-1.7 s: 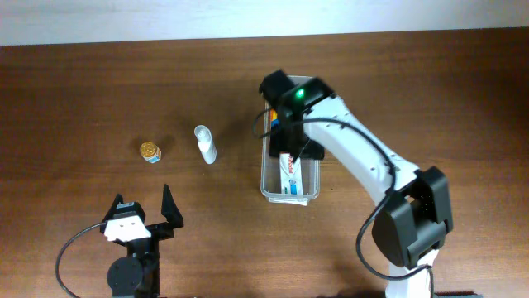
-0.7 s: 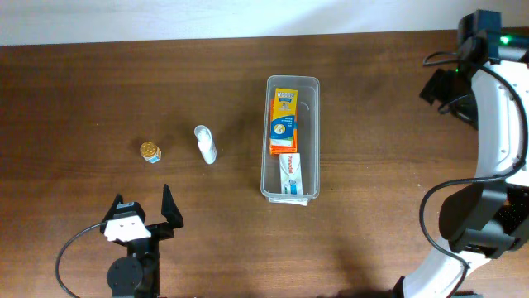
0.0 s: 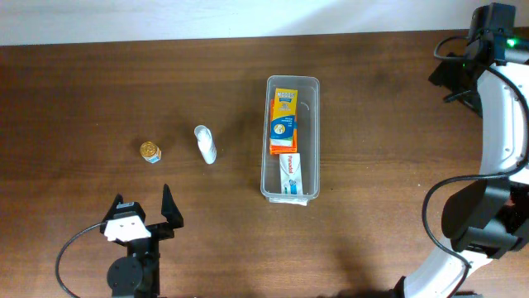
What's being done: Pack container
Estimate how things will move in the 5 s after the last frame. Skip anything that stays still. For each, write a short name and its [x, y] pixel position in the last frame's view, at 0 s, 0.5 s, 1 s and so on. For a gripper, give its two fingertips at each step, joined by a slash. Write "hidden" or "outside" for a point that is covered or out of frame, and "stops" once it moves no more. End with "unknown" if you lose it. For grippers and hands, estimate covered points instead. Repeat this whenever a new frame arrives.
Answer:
robot's left gripper: [122, 195]/[165, 186] [109, 187]/[155, 178] [91, 174]/[147, 168] [67, 66]/[135, 85] [139, 47]/[182, 73] [157, 63]/[202, 74] [183, 97]/[226, 99] [184, 117]/[224, 115] [184, 125]/[225, 125] [178, 135]/[217, 133] [183, 138]/[221, 138]

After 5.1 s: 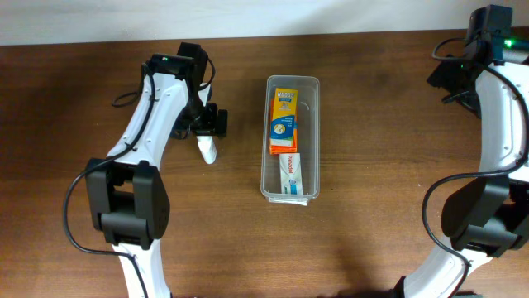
small white bottle: [205, 144] [205, 144] [205, 144] [205, 144] [203, 145] [205, 140] [222, 85] [254, 83] [289, 97] [303, 104] [303, 107]
robot's left gripper: [183, 138]/[221, 138] [185, 140]/[223, 139] [186, 143]/[223, 143] [188, 142]/[220, 142] [200, 142]/[209, 142] [201, 142]/[212, 142] [210, 76]/[221, 76] [297, 74]/[309, 77] [297, 94]/[307, 98] [299, 98]/[310, 102] [299, 107]/[309, 110]

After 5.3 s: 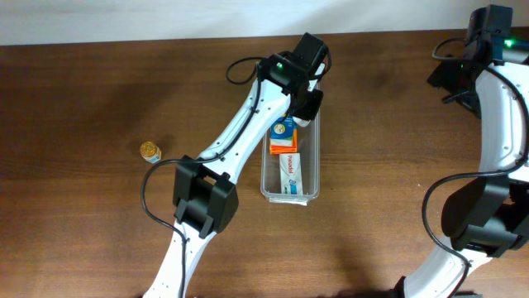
robot's left gripper: [299, 107]/[309, 111] [298, 109]/[311, 113] [296, 102]/[315, 108] [250, 48]/[291, 55] [166, 56]/[208, 54] [115, 92]/[158, 83] [130, 150]/[169, 139] [125, 154]/[162, 146] [128, 152]/[163, 146] [130, 156]/[166, 151] [129, 151]/[165, 148]

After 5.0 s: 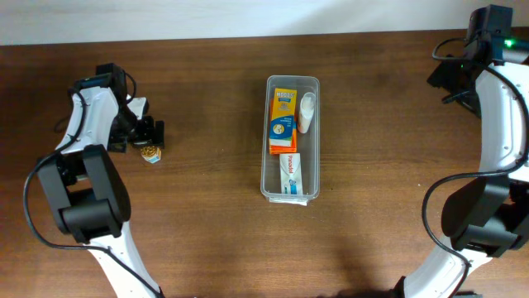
small jar with gold lid: [150, 152] [150, 152] [150, 152] [150, 152] [150, 154] [166, 146] [207, 120] [257, 130] [279, 136] hidden hidden
robot's left gripper: [129, 151]/[165, 148] [142, 155]/[176, 155] [142, 155]/[170, 155] [146, 156]/[163, 155] [148, 159]/[161, 159] [148, 147]/[161, 146] [197, 114]/[211, 116] [264, 131]/[276, 137] [276, 137]/[287, 145] [286, 150]/[297, 158] [284, 155]/[295, 163]

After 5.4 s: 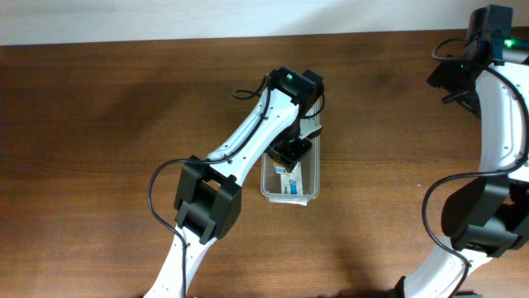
robot's left gripper: [280, 162]/[291, 170] [281, 161]/[292, 169] [282, 160]/[294, 168] [283, 160]/[294, 169] [282, 160]/[295, 170] [280, 148]/[295, 159] [260, 106]/[282, 117] [178, 73]/[220, 82] [87, 91]/[138, 88] [66, 154]/[114, 137] [74, 152]/[120, 134]

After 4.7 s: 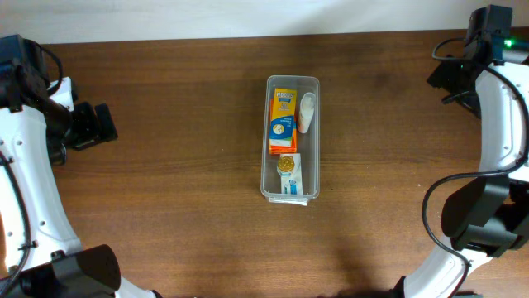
robot's left gripper: [69, 156]/[116, 138] [75, 151]/[121, 132] [76, 118]/[125, 108] [105, 141]/[152, 137] [115, 168]/[162, 166] [116, 181]/[164, 179] [117, 186]/[165, 184] [125, 191]/[170, 189] stops

